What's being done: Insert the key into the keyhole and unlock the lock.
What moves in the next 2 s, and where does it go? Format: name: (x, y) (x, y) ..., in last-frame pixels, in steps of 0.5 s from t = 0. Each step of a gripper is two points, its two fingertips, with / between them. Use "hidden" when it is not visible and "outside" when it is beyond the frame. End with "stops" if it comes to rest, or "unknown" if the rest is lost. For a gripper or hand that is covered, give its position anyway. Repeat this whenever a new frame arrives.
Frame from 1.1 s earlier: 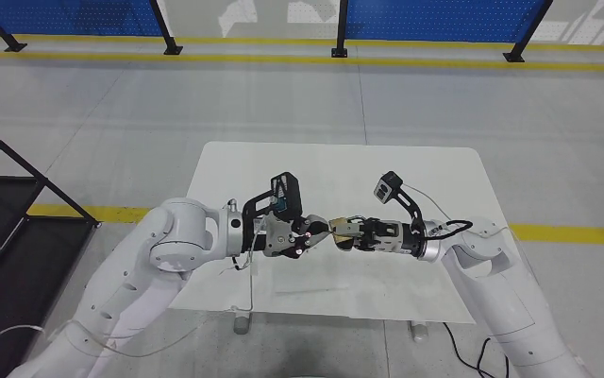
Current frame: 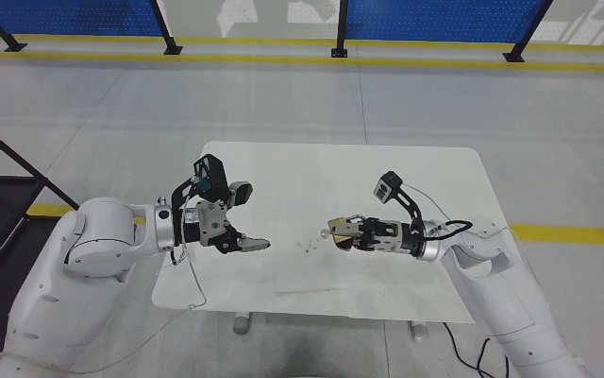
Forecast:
brass padlock: (346, 232) (340, 232) (360, 223) (356, 224) (352, 226)
small silver key: (327, 233) (327, 236) (350, 227) (347, 230) (343, 233)
robot's right gripper: (332, 232)/(332, 233) (331, 236)/(332, 236) (352, 226)/(353, 226) (353, 231)/(356, 232) (350, 203)/(388, 210)

